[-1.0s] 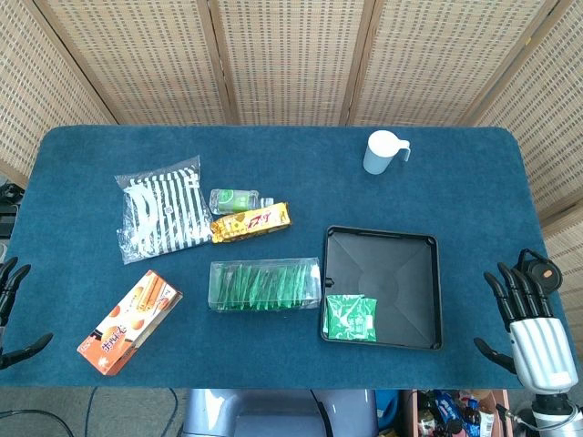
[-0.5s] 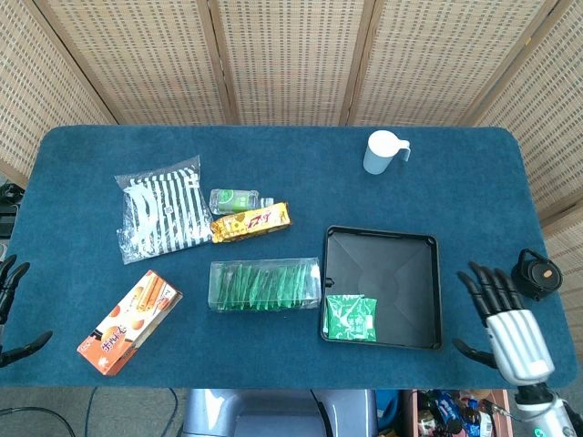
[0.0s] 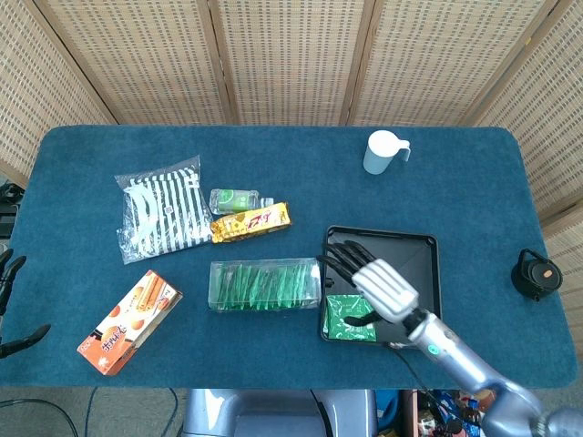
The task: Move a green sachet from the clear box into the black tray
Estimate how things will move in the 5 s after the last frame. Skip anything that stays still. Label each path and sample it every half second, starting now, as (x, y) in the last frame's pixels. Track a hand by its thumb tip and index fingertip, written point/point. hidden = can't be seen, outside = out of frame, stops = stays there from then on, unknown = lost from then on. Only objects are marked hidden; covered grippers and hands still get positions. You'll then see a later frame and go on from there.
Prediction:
clear plastic box with hinged lid: (264, 285) (264, 285) (264, 285) (261, 280) (259, 274) (260, 263) stops
left robot hand: (50, 325)/(25, 258) (48, 321)/(24, 253) (49, 320)/(25, 250) (50, 319)/(26, 249) (47, 317)/(22, 248) (46, 316)/(20, 247) (46, 315)/(22, 246) (51, 318)/(27, 249) stops
right robot hand: (345, 320)/(317, 258) (297, 313)/(263, 257) (291, 310)/(258, 261) (281, 287)/(262, 257) (276, 259)/(257, 228) (267, 239)/(251, 209) (264, 235)/(236, 188) (256, 252)/(238, 237) (253, 269)/(242, 257) (257, 279)/(248, 267) (262, 282)/(253, 269)

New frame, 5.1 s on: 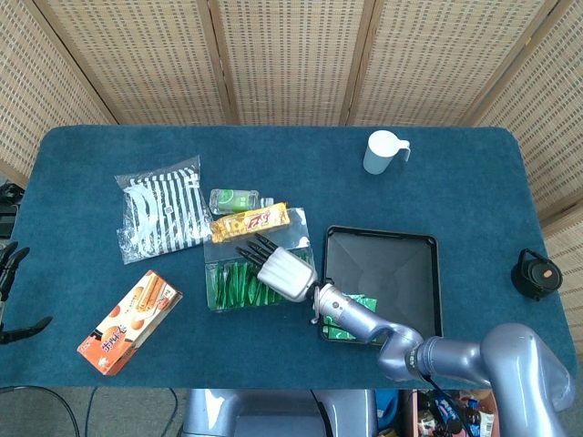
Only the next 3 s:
green sachet: (271, 283) (270, 284) (268, 284) (267, 277) (294, 262) (353, 270) (377, 283)
left robot hand: (52, 317)/(29, 248) (52, 317)/(29, 248) (52, 317)/(29, 248) (53, 318)/(30, 249) (55, 321)/(32, 251) (58, 324)/(36, 255) (59, 326)/(39, 257)
right robot hand: (262, 282)/(253, 269) (264, 282)/(257, 271) (265, 279)/(258, 269) (267, 269)/(260, 259) (305, 259)/(299, 250) (367, 269)/(360, 260) (391, 281)/(384, 273)

